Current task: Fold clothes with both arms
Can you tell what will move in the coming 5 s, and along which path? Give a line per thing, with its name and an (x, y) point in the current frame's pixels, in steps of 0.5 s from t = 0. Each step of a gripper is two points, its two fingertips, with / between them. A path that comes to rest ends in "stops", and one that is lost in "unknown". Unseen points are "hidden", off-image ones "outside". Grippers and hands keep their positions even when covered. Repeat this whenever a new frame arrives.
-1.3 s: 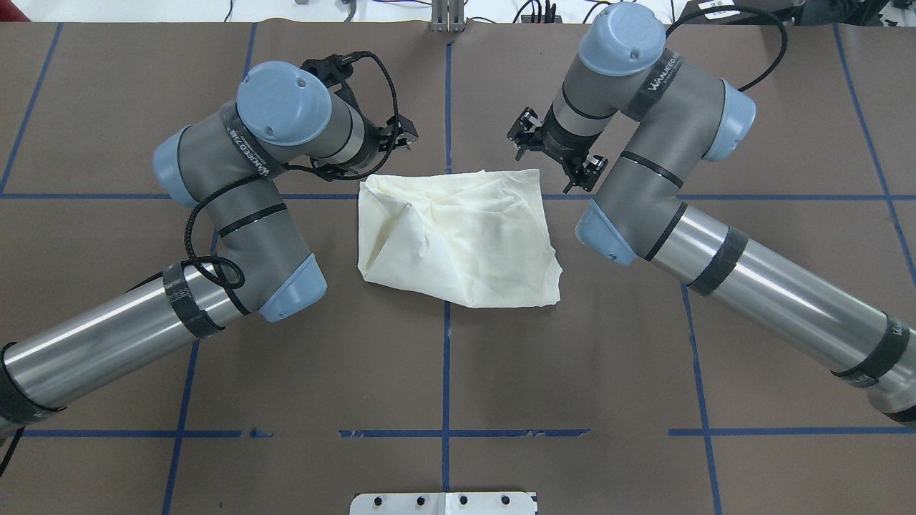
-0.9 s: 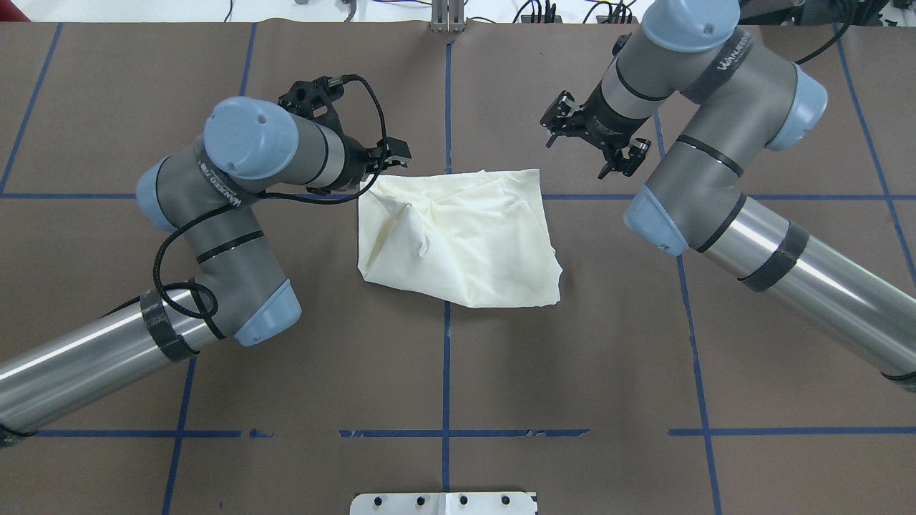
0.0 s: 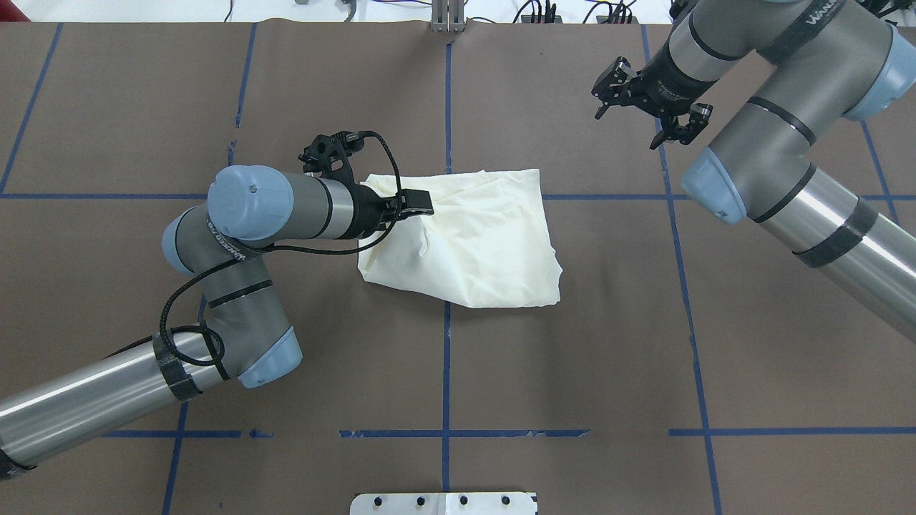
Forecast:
cream folded garment: (461, 237) (461, 237) (461, 237) (459, 239) (460, 241) (461, 243) (461, 243) (461, 243) (460, 246) (458, 256) (458, 256)
robot's left gripper: (387, 223)/(430, 209) (399, 228)/(440, 215) (403, 249)/(444, 241) (387, 276)/(427, 271) (394, 297)/(434, 294) (387, 281)/(427, 279) (386, 263)/(426, 261) (398, 266)/(436, 265) (408, 306)/(446, 306) (395, 350)/(432, 347) (334, 313)/(368, 308)
robot's right gripper: (601, 117)/(651, 144) (610, 109)/(661, 137) (612, 106)/(663, 135) (613, 105)/(664, 134) (615, 104)/(666, 133) (616, 104)/(667, 132) (618, 102)/(669, 130) (624, 98)/(675, 125) (631, 95)/(684, 121) (636, 92)/(689, 117) (649, 94)/(703, 116)

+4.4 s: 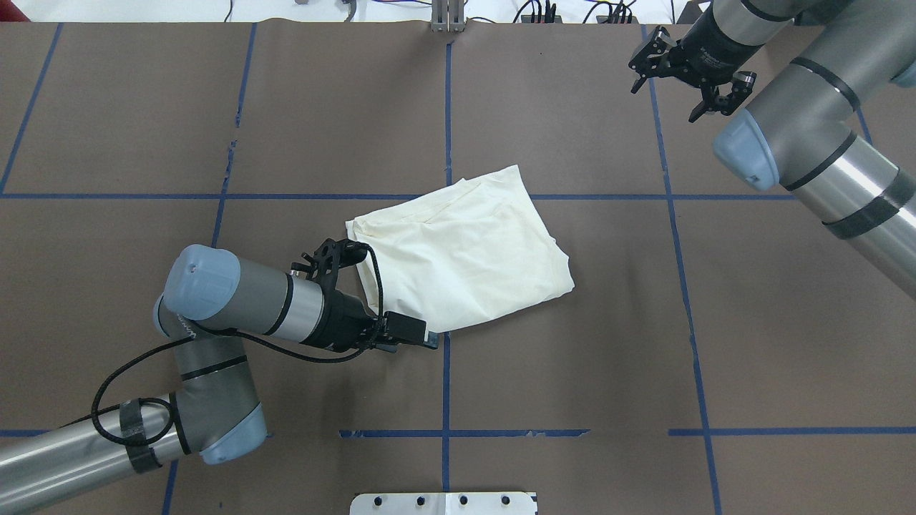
robot's left gripper: (398, 345)/(436, 342) (349, 331)/(384, 327) (187, 184)/(225, 185) outside/(11, 90) outside outside outside outside outside stops
robot's right gripper: (636, 92)/(689, 118) (643, 93)/(696, 117) (720, 103)/(777, 112) (857, 129)/outside outside outside outside outside outside outside outside

